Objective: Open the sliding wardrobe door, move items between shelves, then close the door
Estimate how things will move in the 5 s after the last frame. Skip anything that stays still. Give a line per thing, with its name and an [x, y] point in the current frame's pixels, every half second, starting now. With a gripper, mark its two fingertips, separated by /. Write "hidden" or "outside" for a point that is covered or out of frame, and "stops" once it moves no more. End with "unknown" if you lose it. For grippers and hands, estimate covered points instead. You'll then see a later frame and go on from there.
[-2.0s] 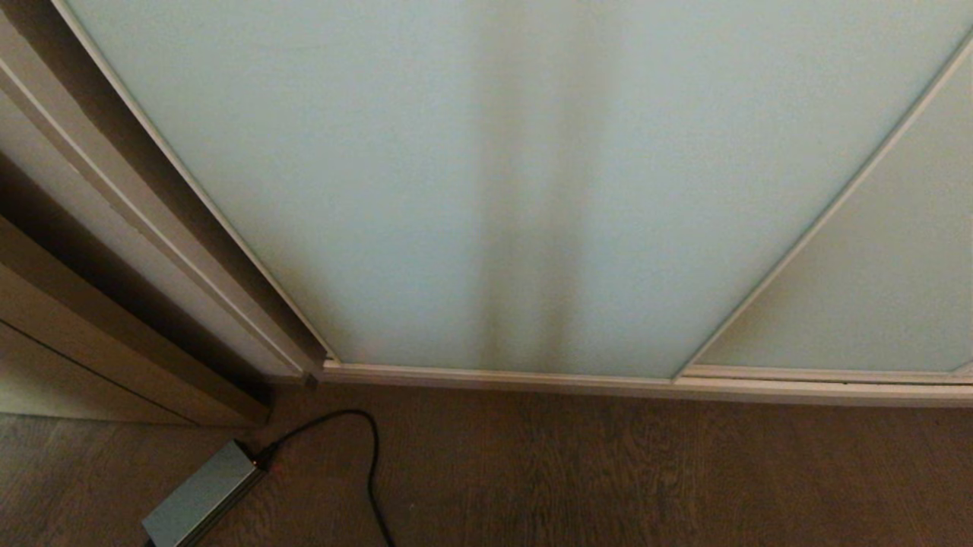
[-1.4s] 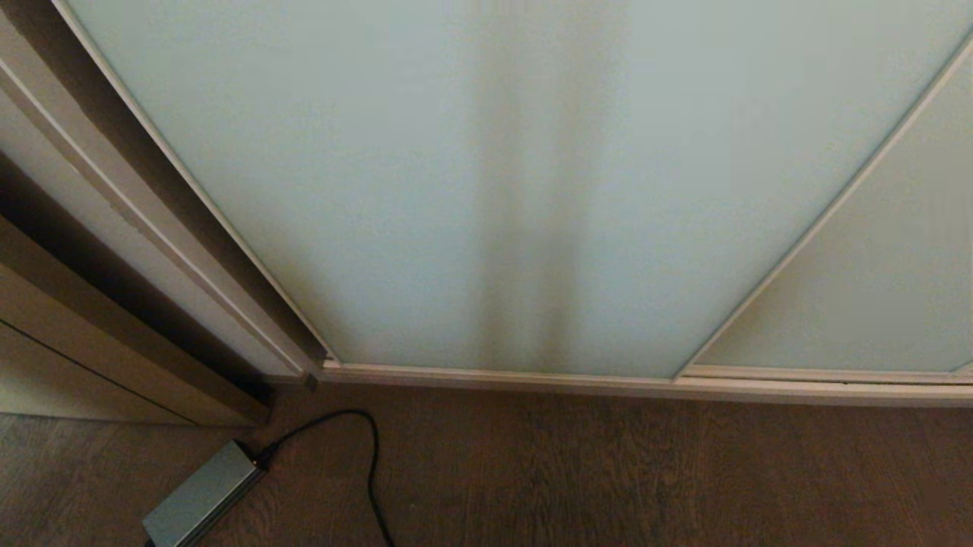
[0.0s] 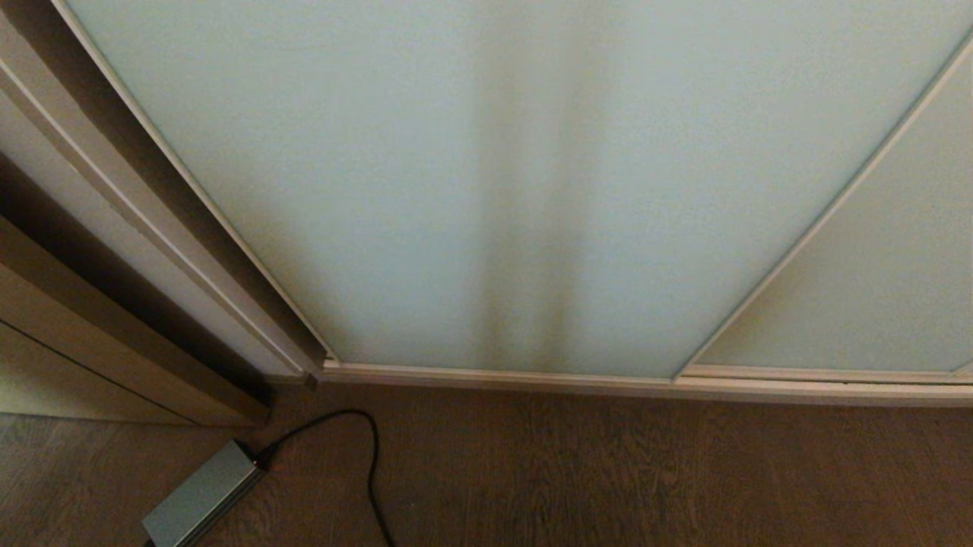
frosted glass sliding door: [509, 164] [509, 164] [509, 164] [509, 164] [509, 164] [509, 164] [509, 164] [512, 164] [528, 164] [544, 164] [555, 165]
black robot gripper: outside outside outside outside outside [75, 7]/[64, 1] [95, 16]/[83, 8] [110, 23]/[97, 13] [105, 19]/[94, 8] [100, 15]/[90, 4] [88, 11]/[80, 2]

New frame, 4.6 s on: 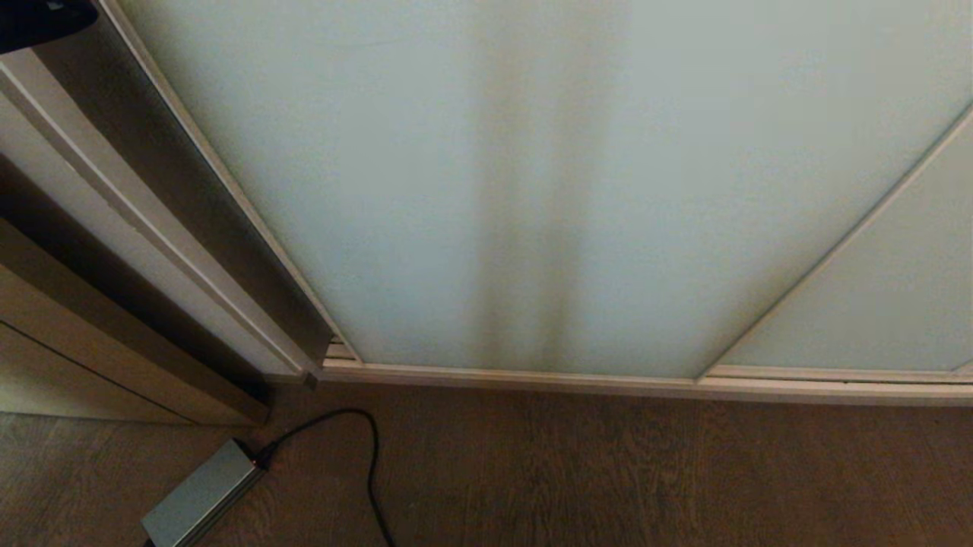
frosted glass sliding door: [547, 164] [557, 165] [562, 166] [568, 166] [594, 170] [644, 176] [693, 182] [739, 192] [785, 202] [825, 213] [850, 229]
black robot gripper: [99, 14]/[90, 3] [86, 10]/[77, 1] [105, 13]/[95, 4] [157, 27]/[144, 14] [216, 40]/[201, 26] [314, 55]/[298, 40] [412, 70]/[395, 55] [335, 126]/[311, 90] [258, 182]/[226, 125] [207, 219]/[170, 149] outside

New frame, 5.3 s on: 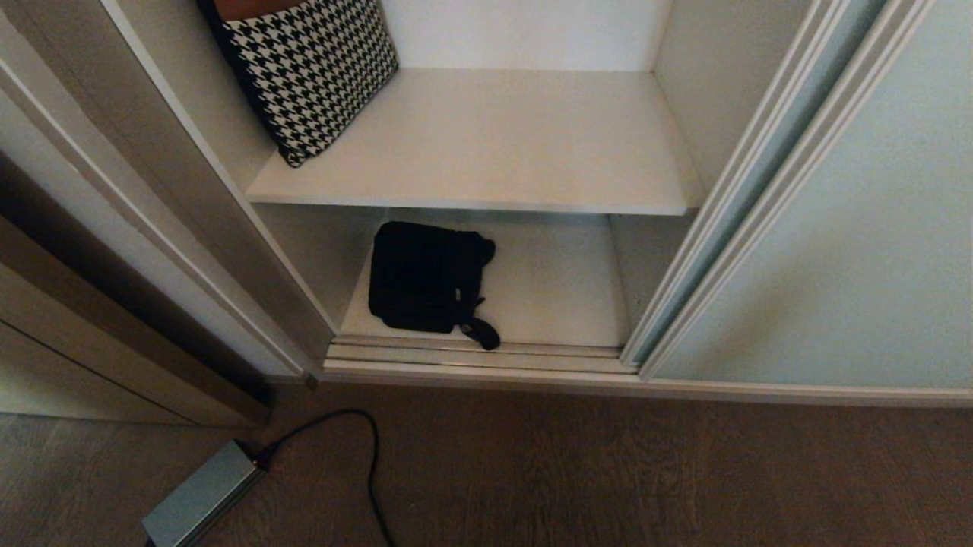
frosted glass sliding door: [861, 242] [870, 262] [875, 268] [877, 270] [876, 268] [877, 266] [881, 267] [885, 267] stops
black shoulder bag: [429, 280] [429, 280] [429, 280] [429, 280] [428, 276] [424, 258] [417, 228] [410, 199] [402, 172] [395, 147] [395, 147]

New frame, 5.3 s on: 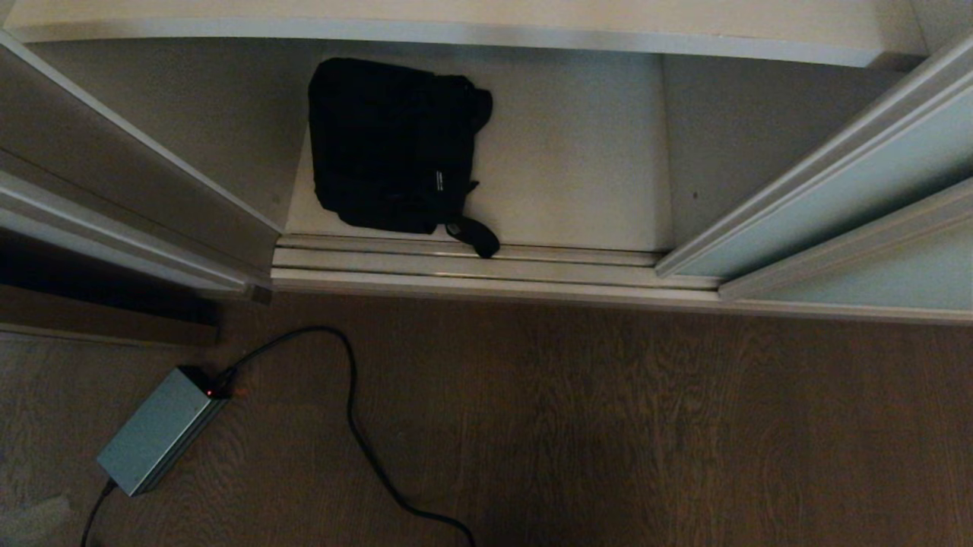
black robot gripper: [67, 503]/[46, 541] [187, 466]/[163, 490] [280, 343]/[251, 362] [337, 263]/[309, 278] [353, 205]/[330, 236] [367, 196]/[348, 225] [372, 198]/[357, 223] [373, 196]/[361, 220] [371, 196]/[364, 218] [365, 198]/[365, 216] [359, 200]/[366, 215]

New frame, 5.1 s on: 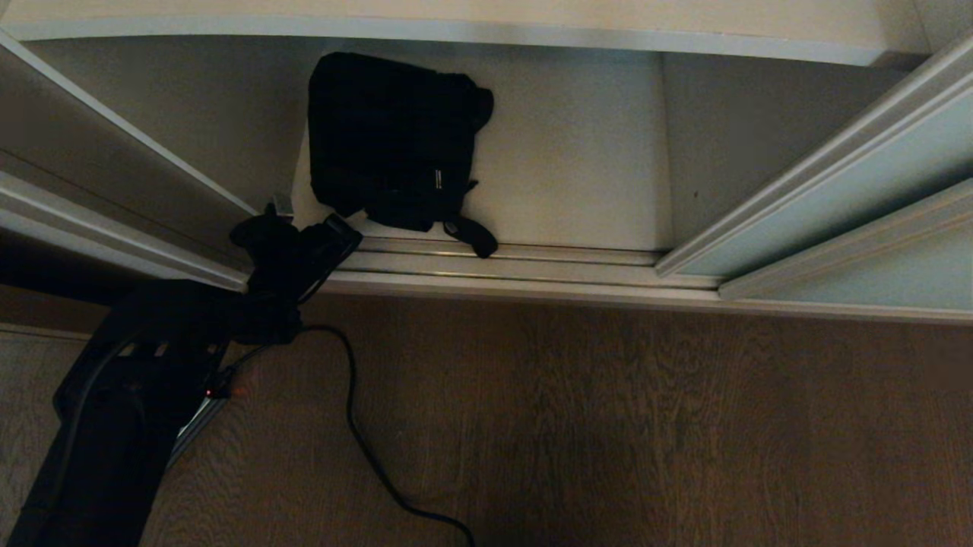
frosted glass sliding door: [891, 263] [891, 263] [891, 263] [891, 263] [891, 263] [891, 263] [891, 263] [891, 263] [891, 267] [891, 296] [891, 305]
black shoulder bag: [395, 144] [397, 144] [397, 145] [397, 146] [397, 146] [397, 146] [397, 146] [397, 146] [397, 148] [400, 161] [403, 163]

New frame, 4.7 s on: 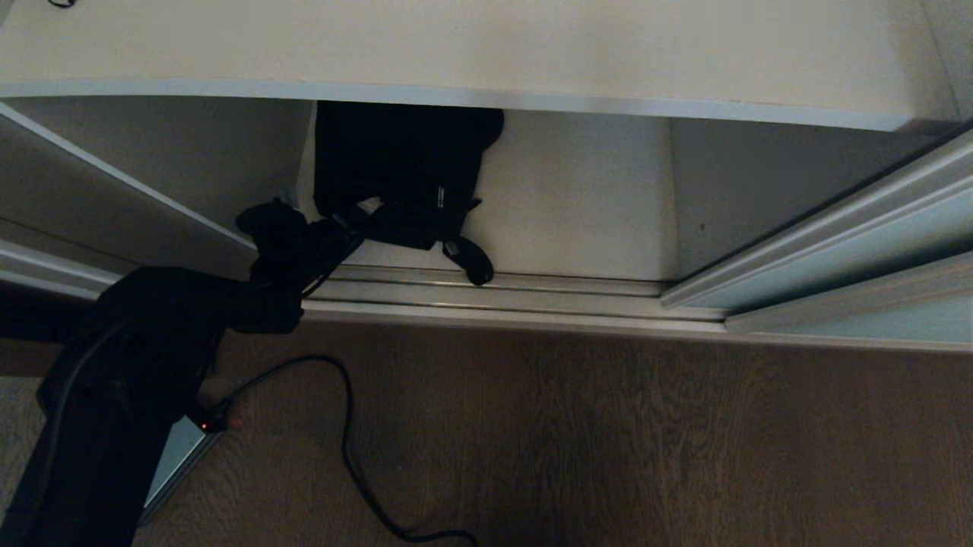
frosted glass sliding door: [891, 305] [891, 305] [891, 305] [891, 305] [891, 300] [891, 279] [888, 257] stops
black shoulder bag: [401, 164] [404, 163] [404, 162] [404, 163] [401, 169] [398, 163] [396, 164] [387, 181] [348, 232] [285, 310] [201, 337]
black robot gripper: [374, 196]/[382, 205] [373, 203]/[380, 212] [369, 201]/[377, 210] [365, 201]/[372, 210] [365, 208]/[373, 217] [366, 202]/[374, 212] [365, 202]/[373, 211] [348, 202]/[355, 212] [295, 211]/[302, 223] [200, 264]/[204, 281] [70, 278]/[75, 298]

